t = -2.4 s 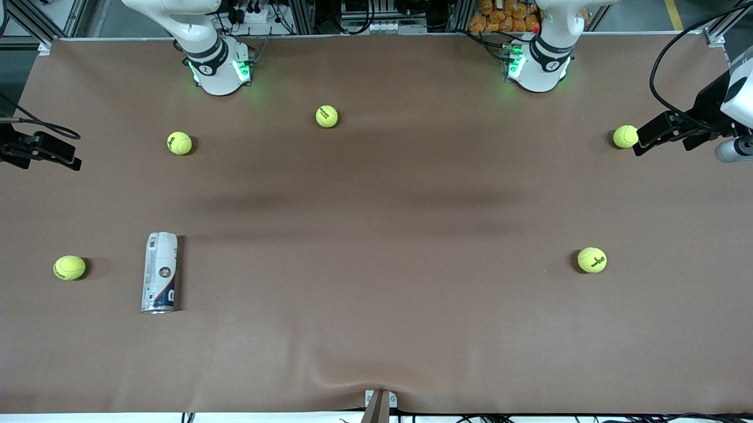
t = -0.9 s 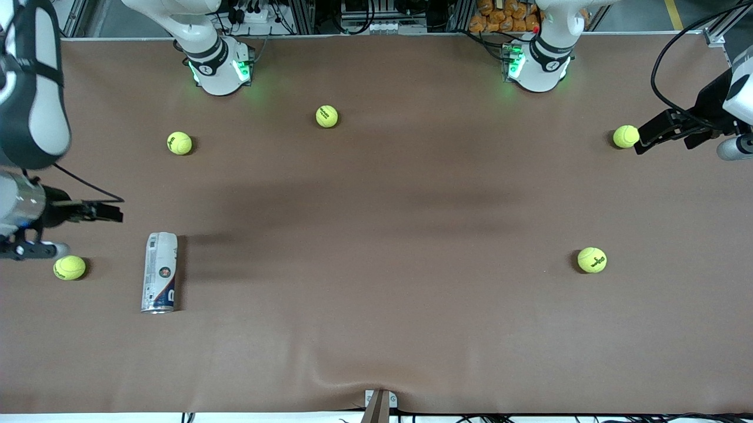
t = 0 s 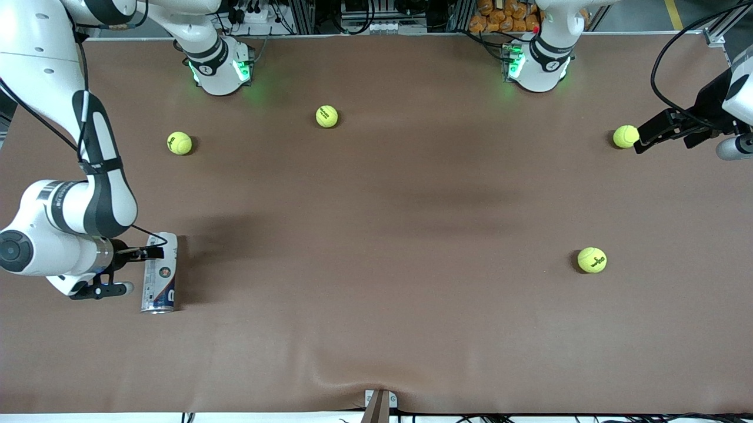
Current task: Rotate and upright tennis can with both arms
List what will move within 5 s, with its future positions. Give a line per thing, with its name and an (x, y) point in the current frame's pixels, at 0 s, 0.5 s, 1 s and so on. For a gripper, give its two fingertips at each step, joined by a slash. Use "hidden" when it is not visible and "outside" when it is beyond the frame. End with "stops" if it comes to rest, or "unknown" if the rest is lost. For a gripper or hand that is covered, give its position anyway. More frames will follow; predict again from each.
white and blue tennis ball can: (160, 273) (160, 273) (158, 273) (156, 273) (154, 274) (152, 279) (183, 282) (243, 266) (301, 234) (331, 225) (349, 222)
robot's left gripper: (638, 150)/(683, 145) (638, 150)/(683, 144) (637, 150)/(683, 144) (637, 150)/(683, 144) (637, 150)/(683, 144) (637, 150)/(683, 144) (637, 150)/(683, 144) (637, 150)/(683, 144) (637, 150)/(683, 144) (626, 150)/(671, 146) (607, 158)/(652, 154)
robot's right gripper: (127, 258)/(160, 255) (137, 263)/(168, 260) (140, 265)/(171, 262) (143, 264)/(172, 261) (148, 264)/(168, 262) (143, 270)/(165, 264) (168, 279)/(191, 263) (226, 271)/(240, 248) (288, 248)/(294, 224) (322, 239)/(323, 216) (345, 232)/(346, 210)

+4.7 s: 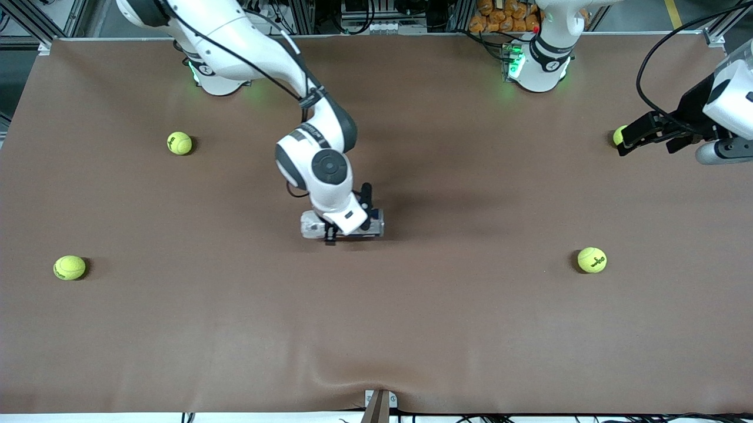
white and blue tennis ball can: (342, 223) (355, 221) stops
robot's left gripper: (620, 153)/(665, 150) (592, 163)/(636, 159) (566, 179)/(609, 174) (536, 189)/(578, 184) (509, 202)/(550, 197) (487, 209)/(528, 206) (458, 227)/(498, 225) (424, 242)/(458, 240) (404, 238)/(433, 243) (392, 231)/(417, 242) (388, 218)/(409, 233)
robot's right gripper: (332, 237)/(334, 215) (344, 234)/(345, 212) (345, 238)/(346, 213) (345, 240)/(347, 211) (345, 237)/(347, 207) (330, 230)/(338, 198) (228, 275)/(256, 247) (136, 284)/(176, 268) (101, 236)/(146, 232) (63, 163)/(108, 167) (39, 138)/(84, 144)

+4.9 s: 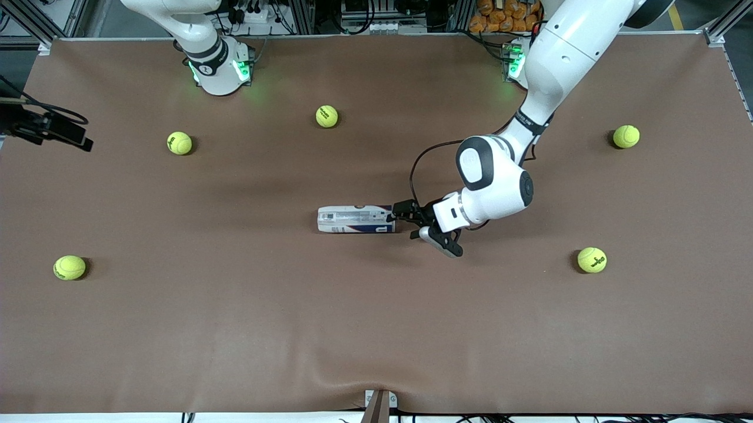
robot's left gripper: (388, 221)/(410, 235) (387, 211)/(407, 228) (380, 207)/(398, 222) (380, 209)/(397, 223) (371, 205)/(386, 221) (375, 206)/(387, 224) (377, 214)/(380, 219) (377, 215)/(378, 216) (374, 217)/(374, 218) (370, 219)/(371, 220) (367, 208)/(368, 209)
robot's right gripper: (44, 141)/(89, 147) (28, 138)/(75, 142) (29, 134)/(76, 138) (28, 135)/(75, 139) (24, 131)/(72, 136) (31, 135)/(79, 139) stops

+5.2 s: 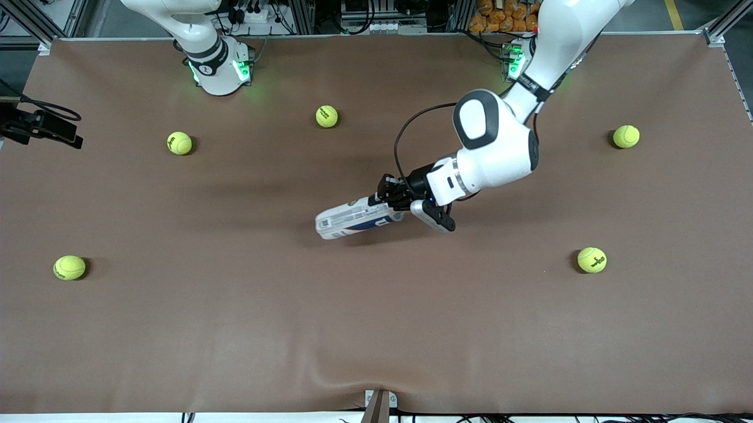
white and blue tennis ball can: (358, 216) (385, 206) (401, 199) (405, 193) (408, 192) (411, 190) stops
robot's left gripper: (370, 203)/(371, 204) (393, 194)/(395, 195) (401, 189)/(403, 189) (399, 186)/(401, 185) (402, 186)/(404, 186) (398, 187)/(400, 186) (398, 188)/(400, 188) (389, 192)/(410, 186) (382, 194)/(416, 185) (395, 194)/(430, 183) (427, 190)/(466, 181)

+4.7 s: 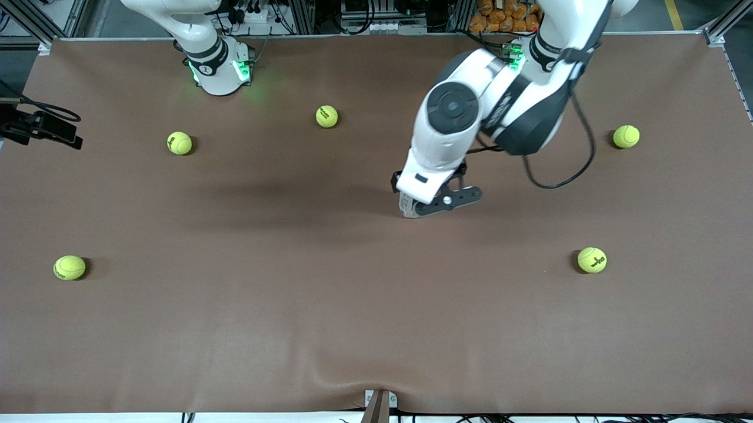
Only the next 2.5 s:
robot's left gripper: (406, 190)/(443, 180) (460, 189)/(502, 181) (539, 197)/(582, 187) (620, 188)/(663, 176) (663, 171)/(704, 160) (664, 168)/(706, 159)

